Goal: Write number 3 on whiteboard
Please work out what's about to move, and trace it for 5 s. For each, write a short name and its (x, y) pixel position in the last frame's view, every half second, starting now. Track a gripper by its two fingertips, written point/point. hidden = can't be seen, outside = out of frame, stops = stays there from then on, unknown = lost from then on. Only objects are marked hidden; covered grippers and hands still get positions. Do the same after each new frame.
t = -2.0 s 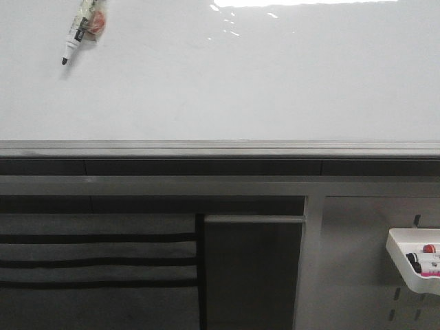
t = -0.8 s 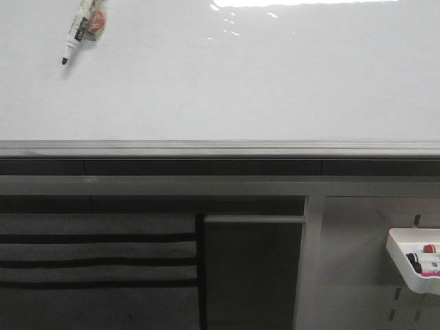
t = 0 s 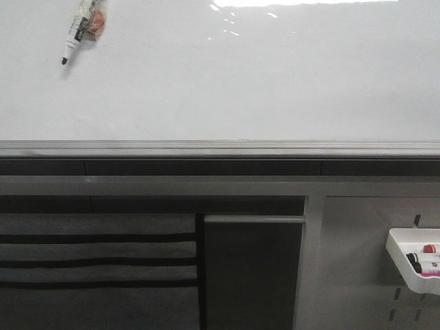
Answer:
black marker with taped red magnet: (82, 19) (82, 19) (82, 19) (82, 19) (82, 19) (82, 19) (82, 17) (80, 18) (50, 9) (71, 6) (82, 6)
left gripper: outside outside outside outside (49, 34)/(40, 0) (81, 43)/(81, 9) (85, 38)/(94, 11) (82, 37)/(91, 12) (39, 36)/(40, 14) (45, 46)/(41, 22) (52, 49)/(48, 25)

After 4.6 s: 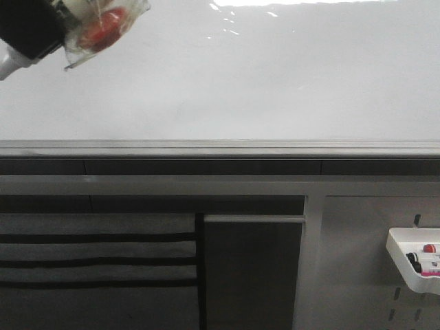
black marker with taped red magnet: (78, 6) (83, 6) (88, 6) (85, 8) (170, 3) (207, 10) (244, 18) (269, 39) (289, 56) (285, 73) (269, 51)
right gripper: outside outside (164, 7)/(146, 0) (158, 6)/(142, 0) outside outside (280, 24)/(265, 16) (288, 40)/(272, 35) (312, 55)/(296, 49) (309, 74)/(293, 66) (301, 53)/(285, 41)

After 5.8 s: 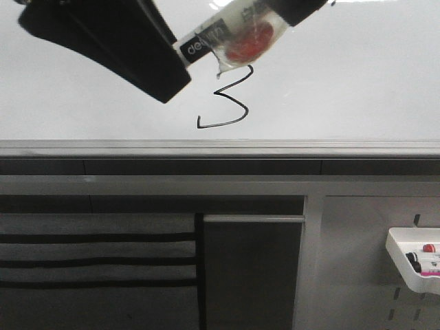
black marker with taped red magnet: (242, 16) (243, 16) (237, 16) (118, 36) (68, 41) (62, 43) stops
left gripper: (178, 91)/(170, 43) (193, 84)/(191, 48) (192, 80)/(194, 48) (100, 81)/(91, 56) (71, 77)/(69, 40) (74, 76)/(69, 36) outside outside outside outside outside

